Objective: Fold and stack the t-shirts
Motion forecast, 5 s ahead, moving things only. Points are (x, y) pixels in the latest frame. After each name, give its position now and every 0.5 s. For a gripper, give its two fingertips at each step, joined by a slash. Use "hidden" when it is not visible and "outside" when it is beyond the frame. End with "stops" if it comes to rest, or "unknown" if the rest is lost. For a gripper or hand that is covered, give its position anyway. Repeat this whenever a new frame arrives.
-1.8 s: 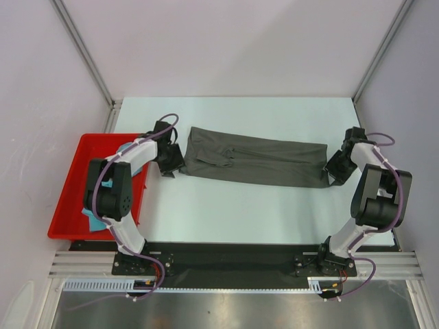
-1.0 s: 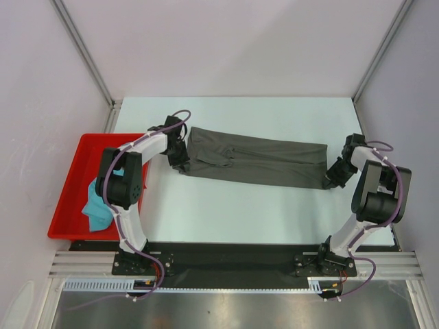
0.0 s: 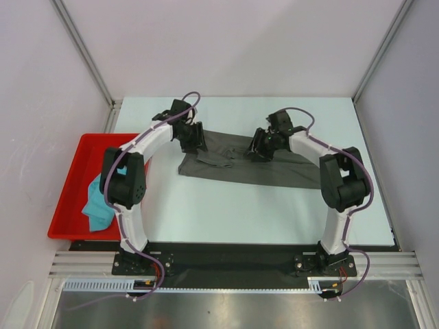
robot's left gripper: (198, 152)/(207, 150) (194, 169)/(205, 166) (183, 177)/(198, 169) (185, 173)/(195, 167) (190, 155)/(199, 152) (196, 158)/(204, 155) (208, 153)/(209, 152) (218, 140)/(219, 138) (215, 142)/(219, 137) (211, 146)/(219, 138) (211, 147)/(219, 139)
robot's right gripper: (245, 156)/(252, 160) (256, 160)/(267, 165) (287, 153)/(301, 159) (289, 166)/(301, 175) (236, 151)/(243, 157) (235, 151)/(242, 157) (239, 153)/(246, 159) (237, 157)/(245, 164) (236, 157)/(245, 162) (229, 153)/(241, 154) (225, 161)/(239, 158)

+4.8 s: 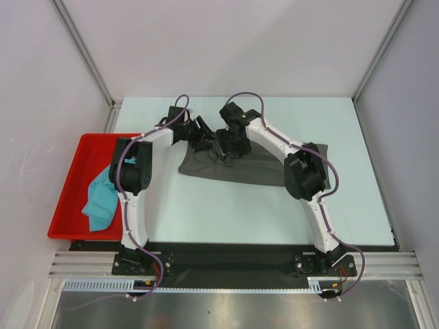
robot's left gripper: (211, 147)/(219, 139) (210, 147)/(218, 139) (209, 147)/(217, 139) (204, 147)/(212, 141) (208, 140)/(215, 138) (207, 155)/(210, 154) (208, 159)/(211, 157) (207, 154)/(215, 151) (206, 153)/(215, 149) (207, 147)/(215, 144) (212, 144)/(219, 143)
robot's right gripper: (225, 159)/(239, 156) (222, 160)/(236, 156) (233, 152)/(247, 148) (237, 143)/(247, 142) (221, 146)/(224, 147) (224, 152)/(225, 152) (233, 152)/(234, 152) (239, 153)/(239, 153) (225, 147)/(227, 147) (228, 148)/(228, 148) (228, 151)/(228, 151)

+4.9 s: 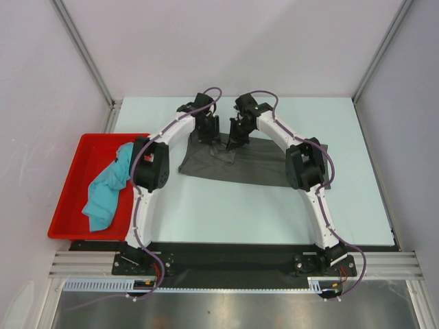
robot's left gripper: (212, 144)/(220, 143) (213, 142)/(220, 141) (222, 139)/(228, 138) (216, 132)/(227, 129) (213, 135)/(217, 135) (215, 143)/(224, 144) (216, 142)/(225, 142) (209, 144)/(220, 144) (215, 139)/(227, 138) (219, 140)/(230, 140) (224, 139)/(228, 139)
robot's right gripper: (227, 150)/(227, 150) (229, 155)/(229, 155) (239, 159)/(239, 159) (246, 150)/(250, 150) (236, 159)/(243, 160) (238, 154)/(243, 156) stops

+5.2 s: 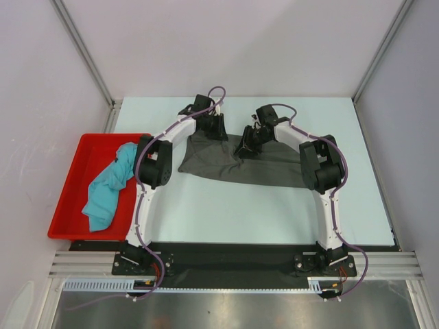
robot's left gripper: (224, 139)/(228, 139) (224, 139)/(227, 139) (224, 139)/(226, 139) (221, 139)/(221, 139) (222, 133)/(222, 133) (223, 132)/(223, 132) (203, 137)/(219, 136) (193, 149)/(195, 149) (185, 163)/(185, 163) (168, 163)/(185, 158) (174, 175)/(190, 168)
robot's right gripper: (235, 154)/(239, 157) (236, 156)/(240, 158) (238, 158)/(240, 159) (240, 157)/(240, 157) (241, 156)/(241, 156) (243, 156)/(243, 156) (246, 158)/(252, 160) (255, 160)/(261, 162) (281, 161)/(288, 164) (301, 172)/(313, 179) (316, 181)/(327, 193)

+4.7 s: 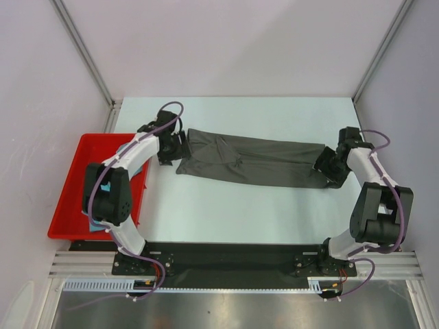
robot's left gripper: (172, 164)/(188, 159) (174, 178)/(190, 168) (177, 174)/(187, 166) (184, 167)/(184, 167) (185, 145)/(185, 145) (184, 127)/(189, 124) (178, 135)/(195, 129) (233, 198)/(244, 196) (215, 174)/(228, 168) (215, 178)/(226, 173) (219, 189)/(230, 185)
robot's right gripper: (311, 176)/(325, 186) (316, 183)/(326, 195) (317, 183)/(324, 192) (321, 188)/(323, 189) (310, 199)/(310, 199) (272, 219)/(277, 223) (280, 190)/(298, 203) (308, 176)/(320, 185) (308, 166)/(321, 170) (306, 178)/(315, 180) (311, 180)/(311, 180)

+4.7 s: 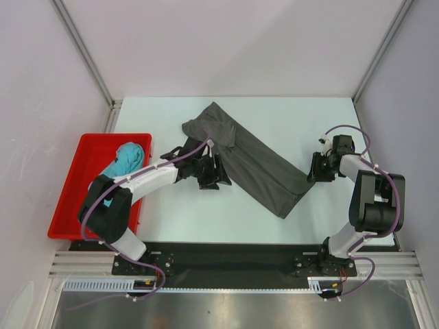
dark grey t-shirt: (246, 159) (247, 165) (248, 171) (249, 181) (250, 184) (250, 184) (250, 184) (249, 181) (246, 173) (244, 167) (244, 167)
robot's left gripper: (219, 187)/(230, 183) (218, 187)/(229, 183) (208, 194)/(219, 191) (196, 194)/(209, 189) (198, 171)/(213, 167) (205, 144)/(216, 141) (209, 138)/(219, 134) (216, 134)/(218, 132) (219, 119)/(219, 119) (204, 117)/(216, 106) (206, 149)/(219, 144)
robot's right gripper: (308, 179)/(314, 180) (311, 186)/(311, 186) (300, 209)/(300, 209) (288, 237)/(288, 237) (277, 202)/(298, 210) (267, 126)/(279, 128) (257, 127)/(264, 128) (254, 127)/(257, 128) (257, 120)/(257, 120) (260, 109)/(273, 115) (268, 141)/(286, 147)

